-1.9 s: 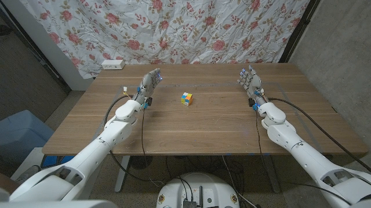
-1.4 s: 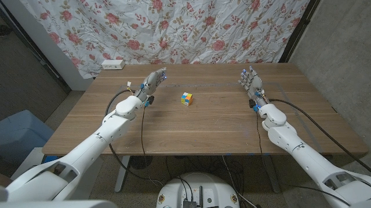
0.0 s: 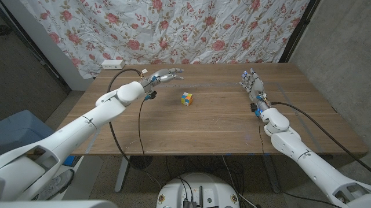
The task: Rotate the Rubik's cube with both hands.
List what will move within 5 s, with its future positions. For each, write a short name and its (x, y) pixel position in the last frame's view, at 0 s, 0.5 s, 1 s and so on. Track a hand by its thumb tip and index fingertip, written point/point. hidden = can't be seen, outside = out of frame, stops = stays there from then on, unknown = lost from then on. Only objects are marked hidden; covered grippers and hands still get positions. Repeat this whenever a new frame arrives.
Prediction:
left robot hand: (183, 78)/(184, 70) (185, 82)/(187, 72) (185, 86)/(190, 75) (185, 90)/(190, 78) (184, 94)/(190, 80) (186, 95)/(191, 82) (188, 98)/(193, 85) (189, 101)/(193, 87) (189, 103)/(193, 89) stops

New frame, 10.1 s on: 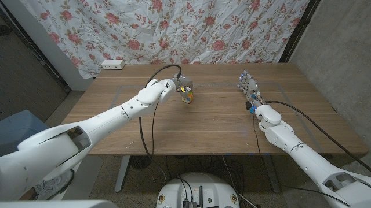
Rubik's cube: (187, 96) (187, 95) (187, 95) (187, 93) (189, 91) (190, 89) (192, 86) (193, 85) (194, 84) (194, 82) (195, 81)
left robot hand: (186, 99)/(190, 91) (186, 98)/(190, 90) (186, 97)/(190, 90) (187, 96)/(190, 88) (187, 93)/(190, 86) (188, 89)/(191, 83) (189, 86)/(191, 80) (189, 86)/(192, 80) (190, 85)/(192, 79) (190, 84)/(192, 78) (191, 82)/(193, 76)
right robot hand: (245, 70)/(242, 75) (245, 69)/(242, 74) (245, 69)/(242, 73) (245, 69)/(242, 73) (244, 69)/(241, 73) (243, 69)/(241, 73) (242, 69)/(240, 73) (238, 70)/(237, 73) (235, 70)/(234, 73) (231, 72)/(230, 73) (225, 73)/(225, 71)

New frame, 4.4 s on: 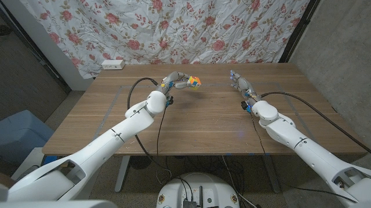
Rubik's cube: (194, 83) (195, 81) (196, 80) (198, 80) (200, 80) (202, 80) stops
left robot hand: (190, 84)/(192, 78) (191, 83)/(192, 76) (192, 81)/(194, 76) (195, 81)/(195, 76) (198, 81)/(197, 76) (200, 81)/(199, 75) stops
right robot hand: (232, 71)/(231, 73) (227, 73)/(225, 72) (220, 72)/(223, 70) (216, 73)/(220, 68) (213, 73)/(218, 66) (211, 75)/(216, 64) (209, 77)/(214, 64) (207, 80)/(212, 65) (206, 81)/(211, 68) (205, 83)/(209, 70) (204, 85)/(209, 72)

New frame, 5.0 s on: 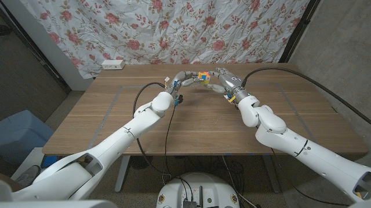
right robot hand: (204, 85)/(209, 72) (204, 85)/(208, 73) (203, 85)/(208, 73) (203, 86)/(208, 73) (204, 87)/(208, 74) (204, 88)/(208, 75) (204, 89)/(208, 76) (204, 90)/(207, 77) (204, 92)/(207, 79) stops

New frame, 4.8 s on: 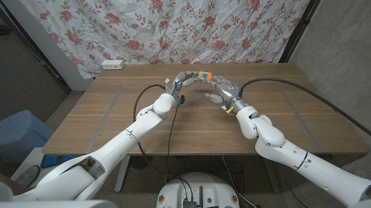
left robot hand: (203, 79)/(202, 74) (203, 79)/(202, 73) (203, 79)/(201, 73) (203, 79)/(201, 73) (203, 79)/(201, 74) (203, 80)/(200, 74) (203, 80)/(200, 75) (202, 80)/(200, 75) (201, 81)/(199, 75) (200, 82)/(199, 75) (197, 83)/(199, 76)
right robot hand: (203, 94)/(205, 80) (203, 94)/(204, 81) (203, 93)/(204, 81) (203, 93)/(203, 81) (203, 92)/(205, 81) (204, 91)/(206, 80) (205, 89)/(208, 78) (207, 84)/(211, 74) (212, 80)/(215, 70) (216, 77)/(219, 68) (219, 74)/(223, 66)

